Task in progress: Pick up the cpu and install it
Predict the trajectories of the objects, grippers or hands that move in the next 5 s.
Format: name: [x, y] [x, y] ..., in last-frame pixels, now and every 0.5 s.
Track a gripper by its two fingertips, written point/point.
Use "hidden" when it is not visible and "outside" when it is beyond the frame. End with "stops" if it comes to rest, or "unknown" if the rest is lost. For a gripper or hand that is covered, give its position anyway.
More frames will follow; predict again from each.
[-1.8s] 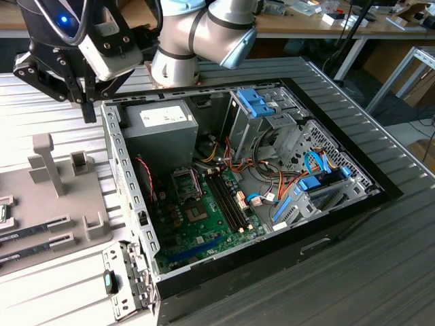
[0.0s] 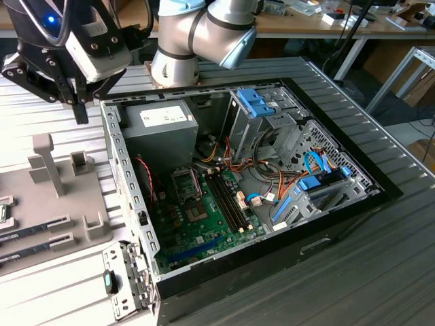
gripper: [81, 118]/[81, 118] [79, 118]/[78, 118] [76, 119]/[76, 119] [74, 119]/[73, 119] [71, 119]/[71, 119] [68, 120]/[67, 120] [65, 120]/[65, 120] [64, 120]/[63, 120] [62, 120]/[61, 121] [60, 121]/[59, 121] [58, 121]/[57, 121]

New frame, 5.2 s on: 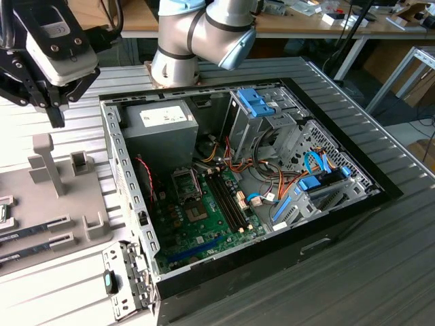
gripper: [57, 121]/[57, 121] [56, 121]/[55, 121] [47, 123]/[46, 123] [45, 123]/[45, 123] [44, 123]/[43, 123] [42, 123]/[41, 124] [40, 124]/[40, 124] [39, 124]/[38, 124] [37, 124]/[37, 124] [36, 124]/[35, 124] [33, 125]/[33, 125]

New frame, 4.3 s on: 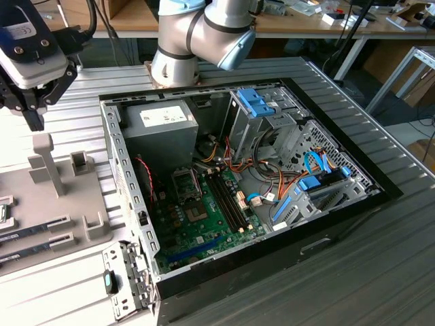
gripper: [36, 124]/[36, 124] [35, 125]/[34, 125] [32, 125]/[31, 125] [30, 125]/[29, 125] [29, 125]/[28, 126] [27, 126]/[27, 126] [26, 126]/[25, 126] [24, 126]/[23, 126] [22, 126]/[21, 126] [20, 127]/[20, 127] [18, 127]/[18, 127]

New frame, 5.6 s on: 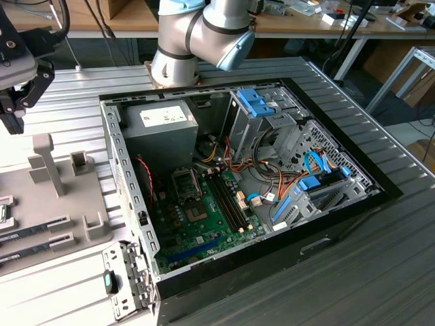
gripper: [16, 127]/[15, 127] [14, 128]/[13, 128] [11, 128]/[11, 128] [9, 128]/[8, 128] [7, 129]/[6, 129] [5, 129]/[4, 129] [4, 129]/[3, 129] [2, 130]/[1, 130] [0, 130]/outside stops

